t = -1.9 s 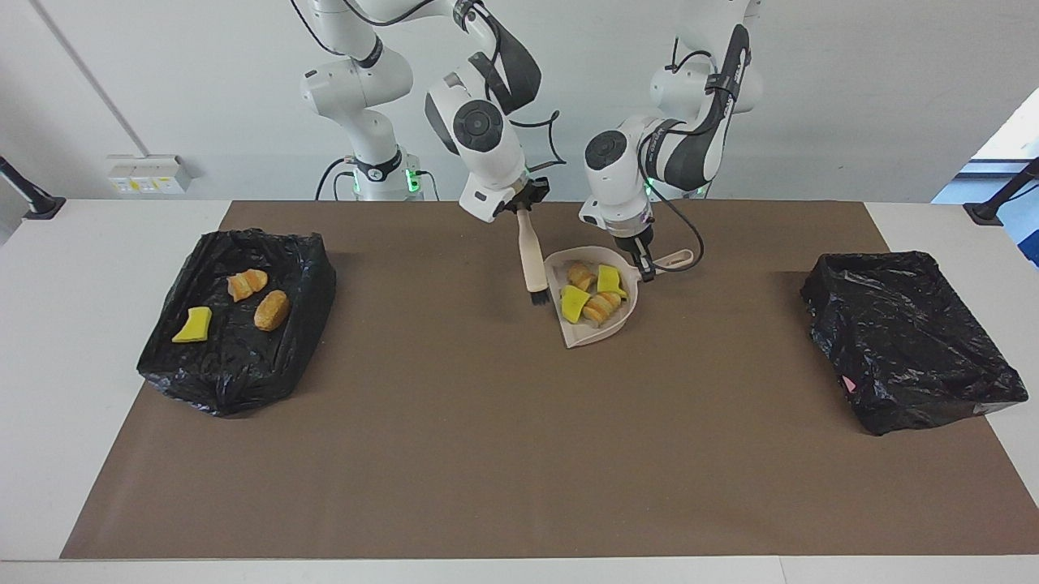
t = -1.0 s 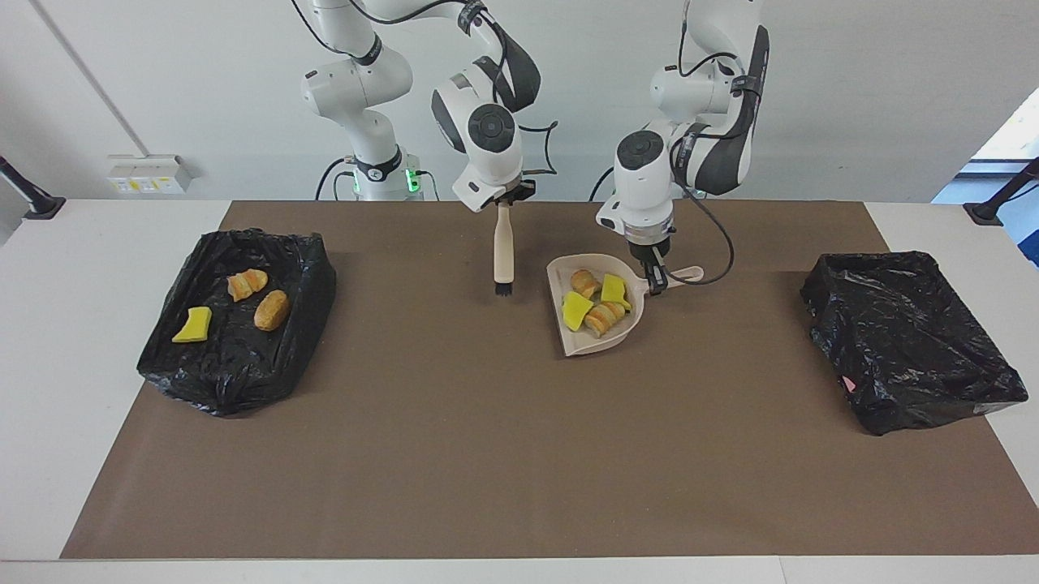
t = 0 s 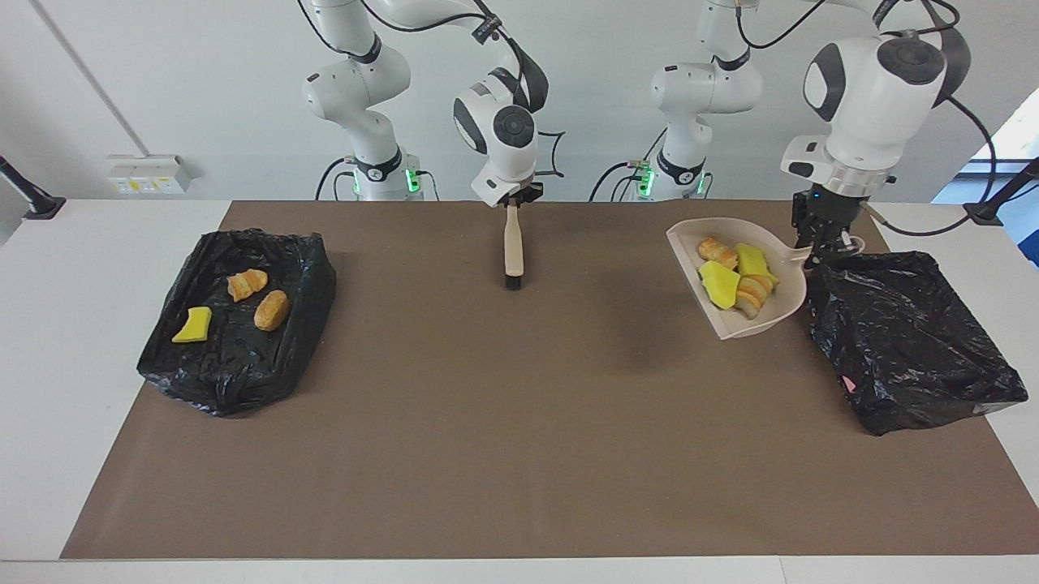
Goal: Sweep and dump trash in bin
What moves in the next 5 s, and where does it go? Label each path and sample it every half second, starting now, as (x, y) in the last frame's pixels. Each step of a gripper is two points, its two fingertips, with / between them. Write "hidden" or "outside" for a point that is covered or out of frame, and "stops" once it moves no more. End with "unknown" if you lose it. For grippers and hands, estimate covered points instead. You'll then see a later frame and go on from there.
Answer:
beige dustpan: (745, 276) (837, 269) (917, 268) (963, 291) (973, 316) (981, 316) (998, 307) (1005, 296) (993, 290) (923, 300) (836, 310)
yellow sponge piece: (719, 284) (817, 281) (893, 280) (937, 302) (937, 330) (914, 333) stops
yellow sponge piece: (753, 261) (840, 255) (923, 253) (974, 273) (981, 300) (973, 309) (953, 317) (949, 320) stops
small bread chunk: (718, 253) (803, 248) (882, 247) (930, 268) (937, 294) (934, 299) (907, 304) (898, 308) stops
striped croissant: (753, 294) (850, 290) (930, 286) (978, 308) (979, 337) (951, 346) (943, 356) stops
robot's left gripper: (798, 254)/(808, 267) (889, 241)/(903, 253) (980, 237)/(994, 249) outside outside outside outside outside outside (993, 227)/(1007, 242) (889, 257)/(901, 271)
robot's right gripper: (507, 204)/(517, 205) (506, 206)/(517, 206) (491, 217)/(527, 216) (467, 255)/(508, 256) (419, 274)/(464, 279) (372, 259)/(423, 265) (331, 222)/(386, 230) (292, 201)/(351, 209) (234, 200)/(287, 208) (248, 201)/(302, 207) (229, 199)/(281, 207)

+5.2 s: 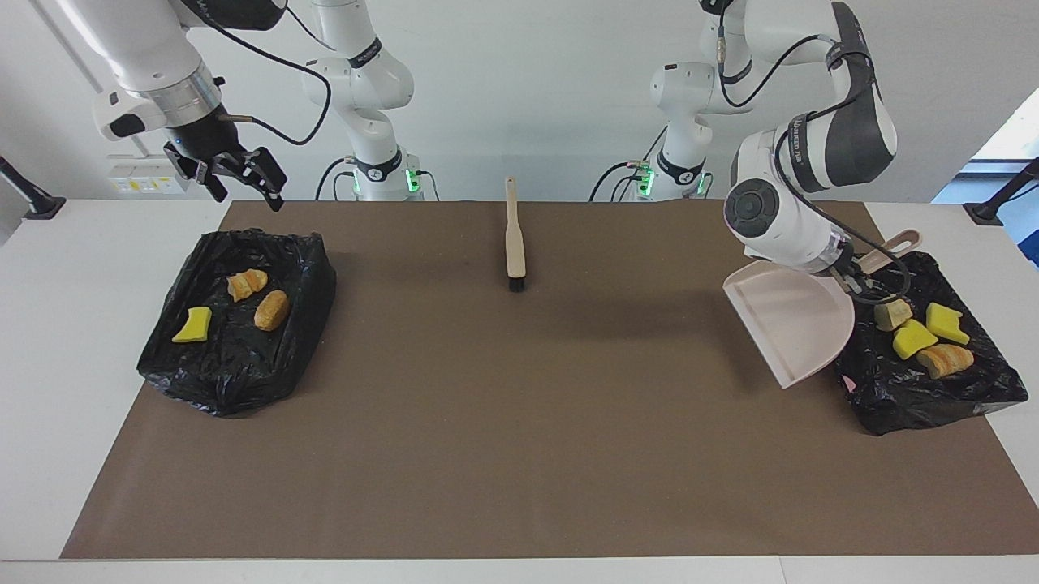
beige dustpan: (799, 313) (717, 320) (658, 325) (614, 342) (589, 366) (568, 384) (553, 401) (535, 398) stops
robot's left gripper: (854, 267)/(864, 280) (771, 287)/(779, 301) (705, 286)/(714, 298) (655, 294)/(667, 303) (608, 308)/(623, 313) (567, 325)/(583, 327) (532, 348)/(548, 347) (521, 345)/(537, 344) (519, 348)/(535, 347) (505, 350)/(546, 349) (514, 340)/(562, 342)

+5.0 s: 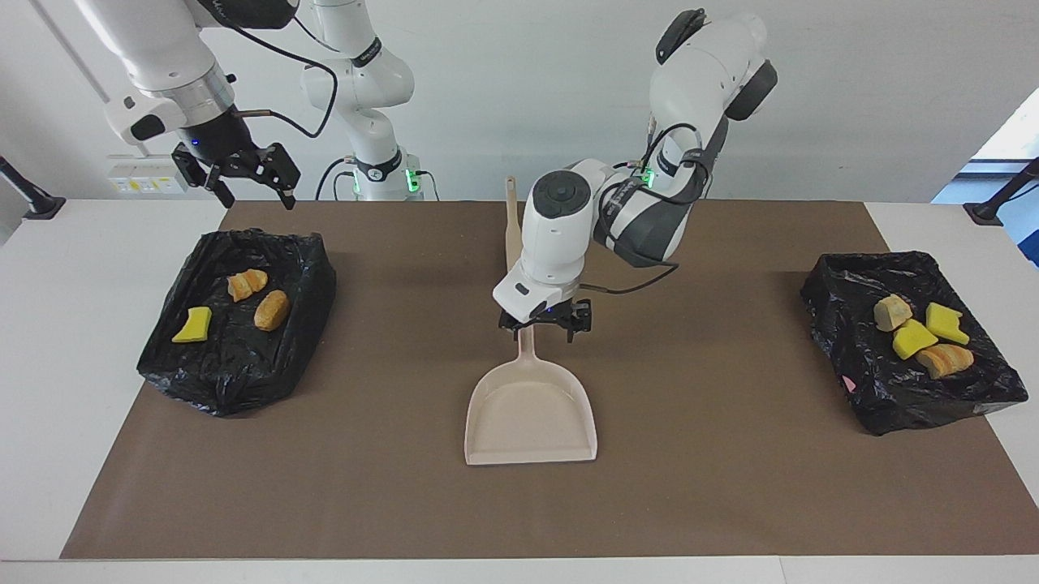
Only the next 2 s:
robot's left gripper: (518, 338)/(567, 339) (591, 317)/(642, 314) (685, 278)/(741, 280) (749, 231)/(808, 235) (788, 198)/(849, 205)

